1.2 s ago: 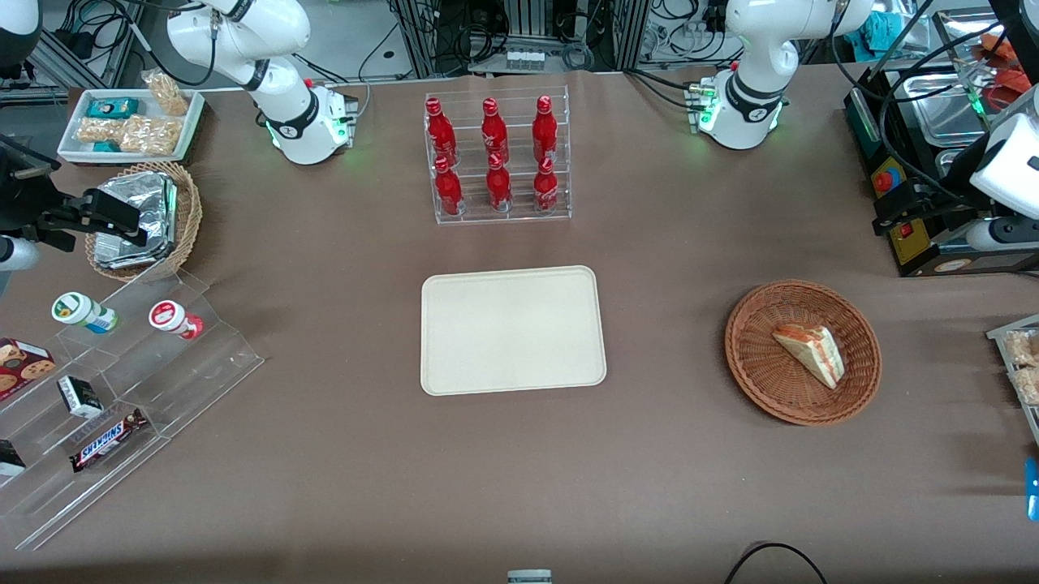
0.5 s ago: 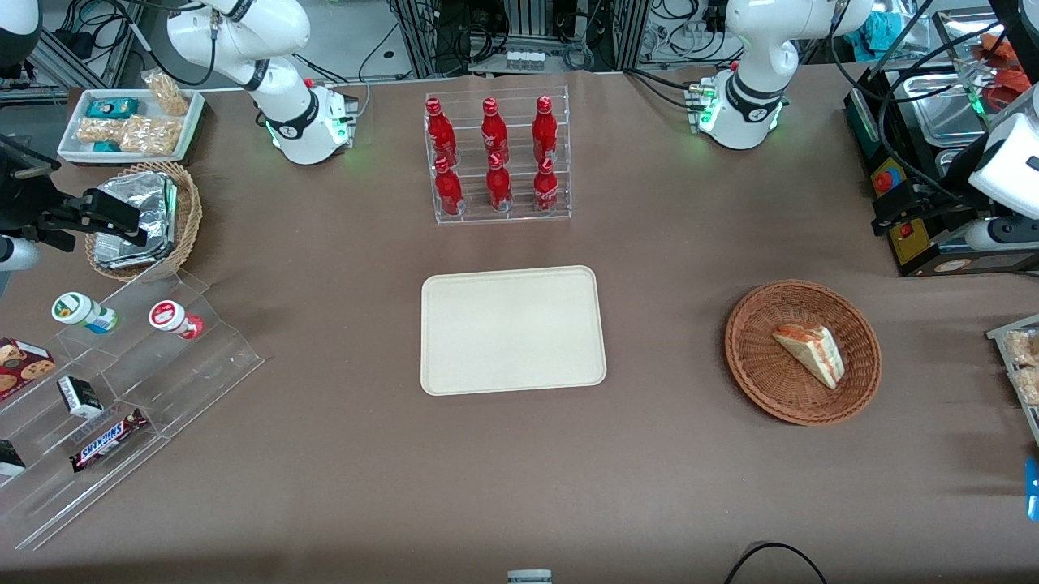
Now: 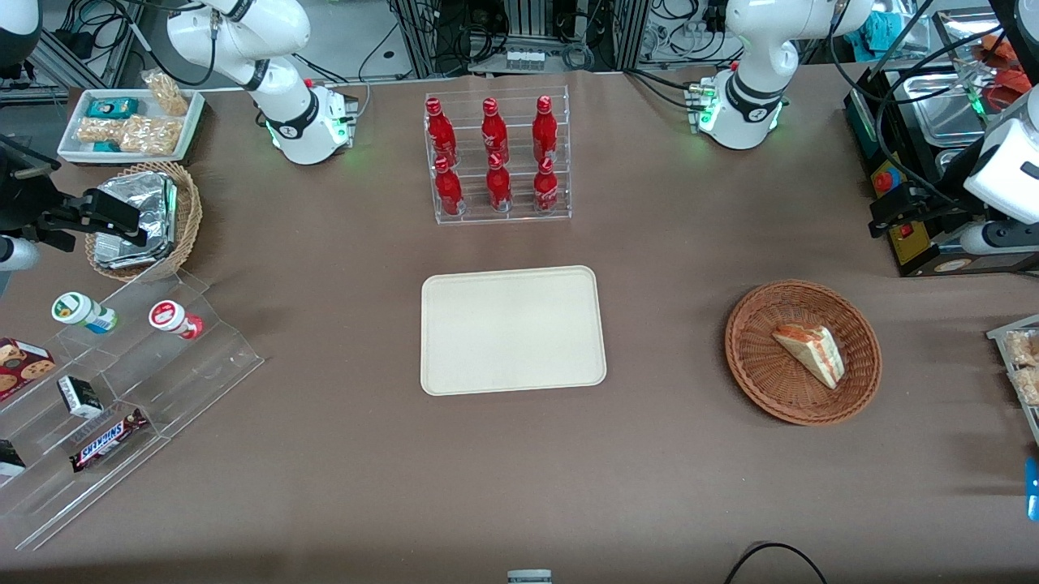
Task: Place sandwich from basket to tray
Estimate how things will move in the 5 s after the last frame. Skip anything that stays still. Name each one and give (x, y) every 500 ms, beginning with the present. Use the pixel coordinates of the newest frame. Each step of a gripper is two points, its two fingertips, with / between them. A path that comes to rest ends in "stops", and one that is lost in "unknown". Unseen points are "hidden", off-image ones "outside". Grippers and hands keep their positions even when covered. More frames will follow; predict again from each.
triangular sandwich: (812, 352) (812, 352) (812, 352) (812, 352) (812, 352) (811, 351) (802, 345) (728, 337) (611, 332) (537, 327) (514, 321)
gripper: (874, 232)/(941, 227) (851, 255)/(911, 250) (822, 316)/(872, 309) (820, 335)/(863, 320) (818, 357)/(846, 325) (804, 361)/(825, 330) (804, 339)/(810, 331) (733, 325)/(740, 323) (599, 316)/(607, 315) (527, 310)/(534, 309) (506, 302)/(512, 301)

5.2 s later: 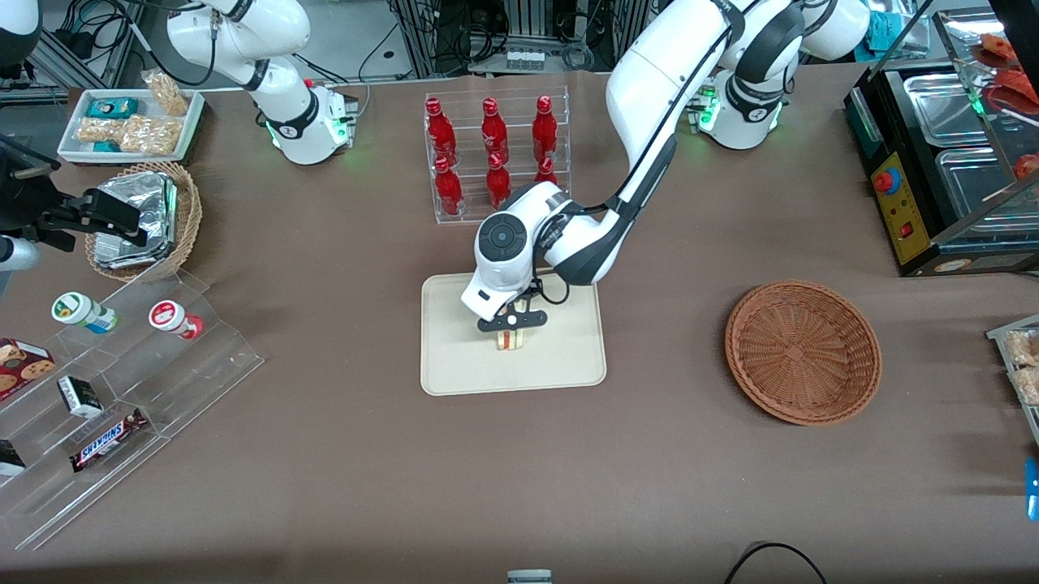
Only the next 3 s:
gripper: (505, 303)/(513, 302) (490, 305)/(525, 300) (543, 304)/(590, 290) (624, 316)/(674, 304) (706, 287)/(760, 282) (785, 246)/(844, 248) (835, 236)/(900, 238)

